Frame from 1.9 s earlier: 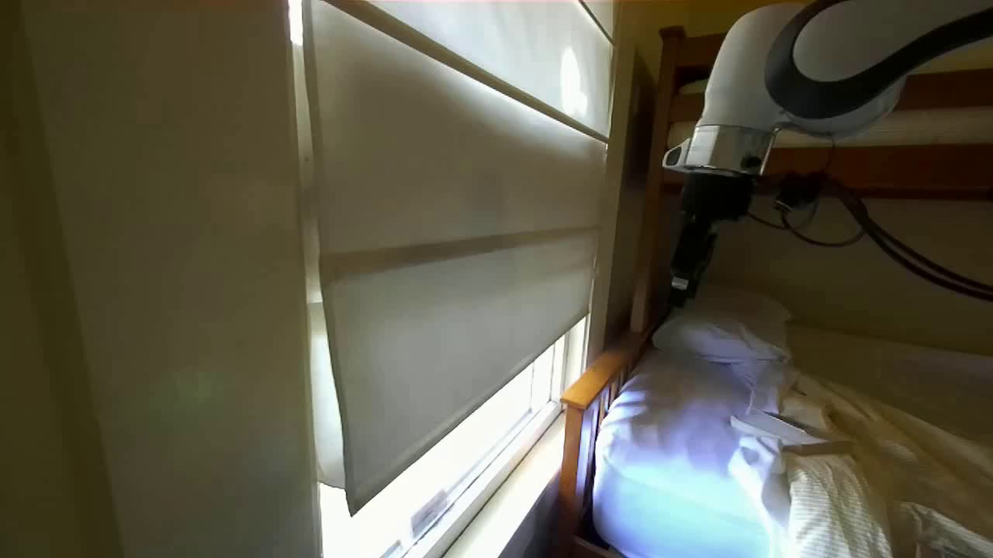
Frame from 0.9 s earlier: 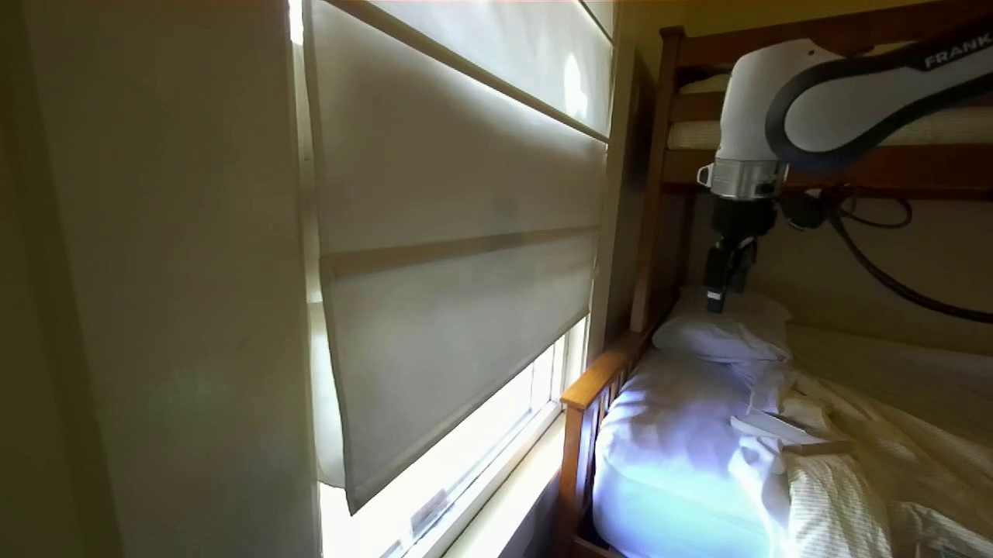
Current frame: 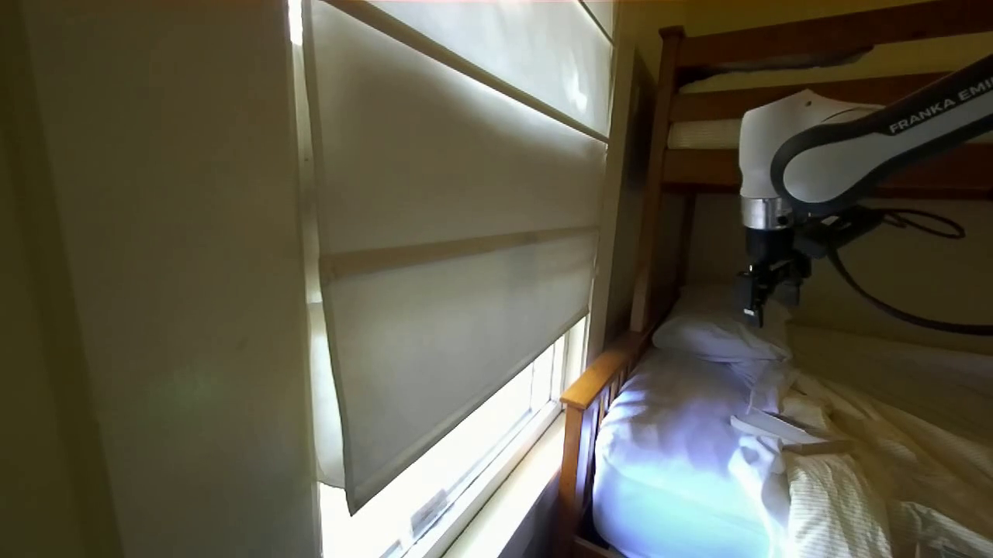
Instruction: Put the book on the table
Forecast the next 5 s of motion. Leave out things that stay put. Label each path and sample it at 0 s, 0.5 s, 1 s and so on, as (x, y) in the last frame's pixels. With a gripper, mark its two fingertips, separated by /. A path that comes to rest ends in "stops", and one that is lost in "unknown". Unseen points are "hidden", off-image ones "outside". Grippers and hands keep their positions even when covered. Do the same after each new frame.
gripper: (791, 304)/(757, 324) (787, 329)/(742, 341) (799, 355)/(755, 368) (795, 353)/(753, 367) (791, 381)/(756, 402) (788, 390)/(757, 413) (780, 397)/(751, 422) (791, 414)/(765, 442) (803, 413)/(782, 435) (802, 417)/(795, 424) (788, 412)/(788, 412)

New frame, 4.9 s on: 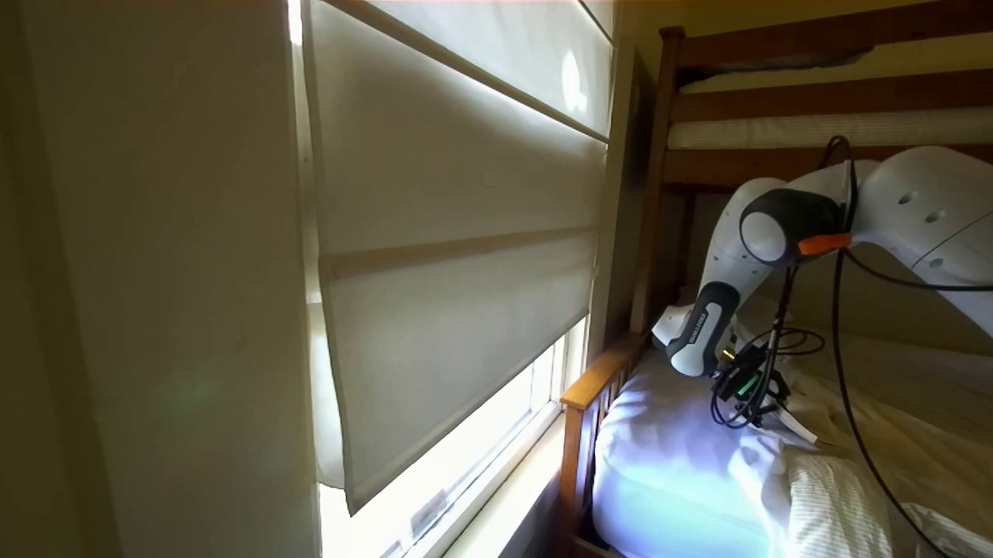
white paperback book: (782, 420) (757, 418) (773, 408) (762, 431) stops
gripper: (791, 414)/(791, 414) (776, 397)/(776, 397) (799, 384)/(798, 385) (810, 376)/(794, 390) (779, 376)/(754, 401) (764, 386)/(736, 409) (750, 392)/(719, 414) (751, 401)/(721, 425) (739, 407)/(712, 432) (757, 416)/(732, 444) (781, 417)/(760, 445)

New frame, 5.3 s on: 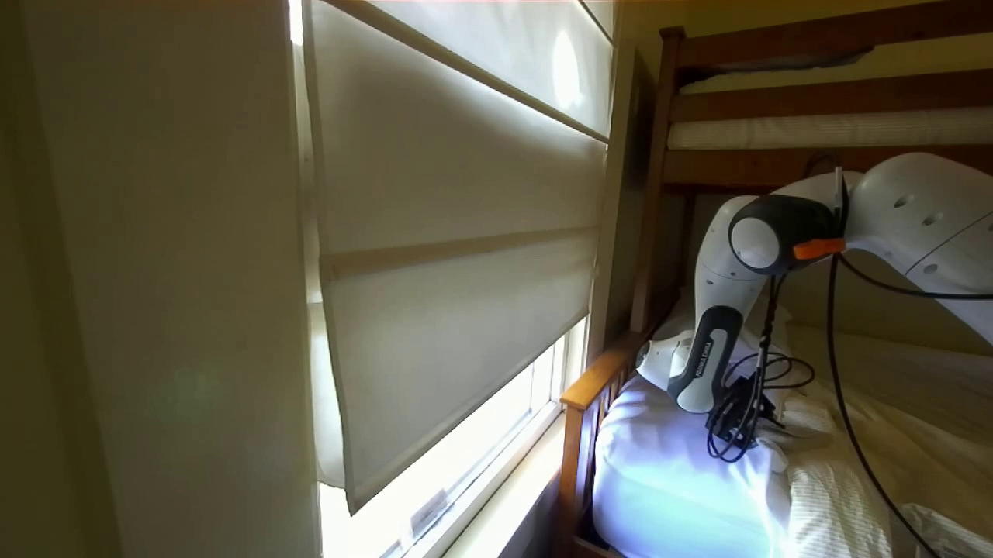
white paperback book: (763, 429) (755, 419) (748, 396) (737, 402) (724, 434) stops
gripper: (781, 424)/(768, 443) (765, 423)/(759, 431) (738, 402)/(731, 409) (756, 385)/(749, 392) (743, 387)/(741, 390) (741, 392)/(736, 403) (724, 398)/(713, 427) (711, 398)/(692, 431) (714, 403)/(697, 436) (695, 405)/(680, 439) (681, 410)/(670, 443)

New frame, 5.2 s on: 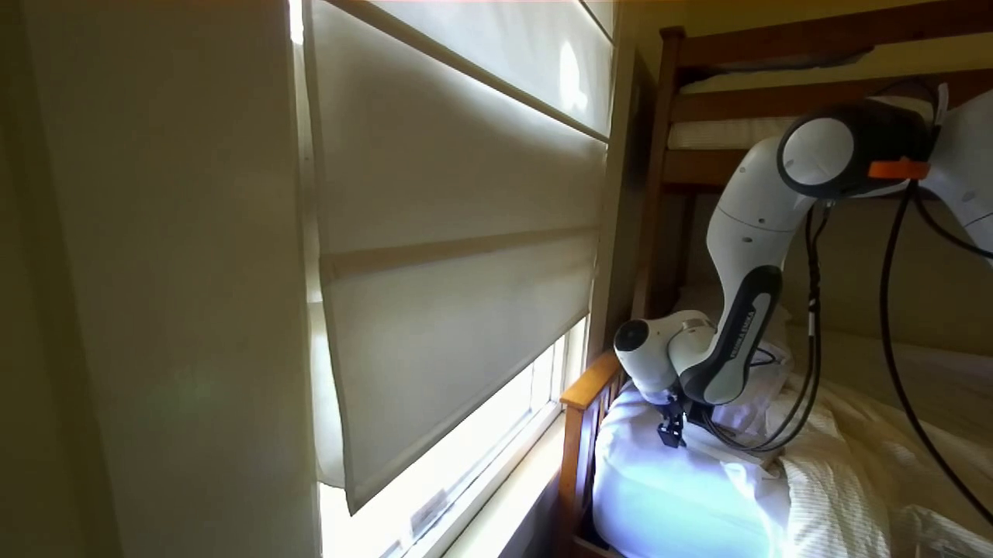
white paperback book: (723, 436) (723, 436) (723, 436) (723, 436) (723, 436) (723, 435) (728, 432) (729, 420) (733, 406) (747, 386) (749, 381)
gripper: (692, 409)/(681, 443) (706, 411)/(696, 445) (708, 408)/(698, 443) (710, 410)/(701, 445) (703, 410)/(694, 445) (710, 415)/(697, 447) (722, 415)/(708, 442) (719, 420)/(713, 430) (722, 408)/(718, 415) (735, 381)/(731, 389) (735, 377)/(734, 385)

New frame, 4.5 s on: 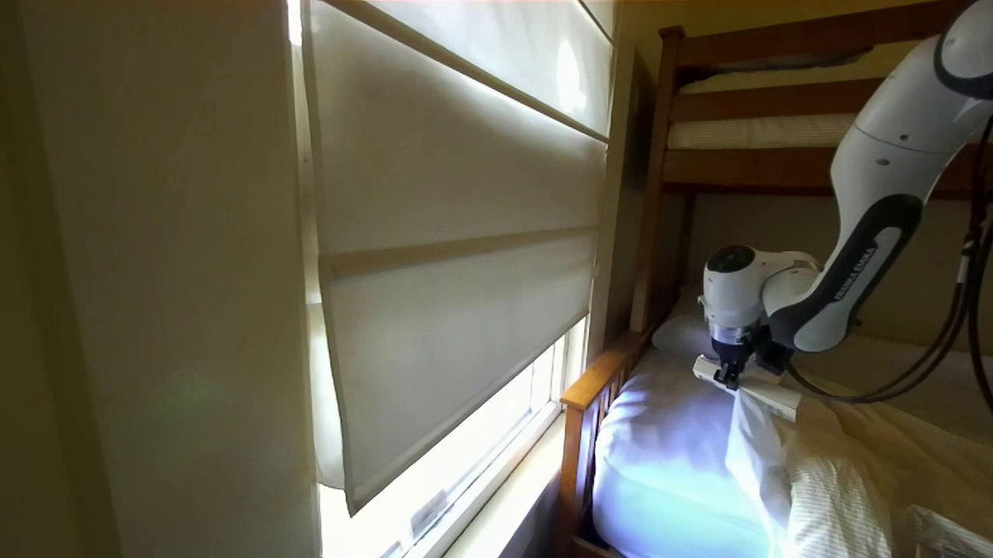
white paperback book: (748, 384) (747, 384) (718, 427) (706, 432) (699, 422) (654, 419) (630, 423) (637, 429) (630, 475) (591, 547) hidden
gripper: (736, 380)/(732, 387) (735, 378)/(733, 385) (705, 422)/(707, 430) (693, 432)/(696, 440) (693, 411)/(695, 419) (648, 406)/(650, 415) (620, 409)/(618, 417) (627, 413)/(625, 421) (619, 449)/(617, 458) (577, 523)/(571, 533) outside

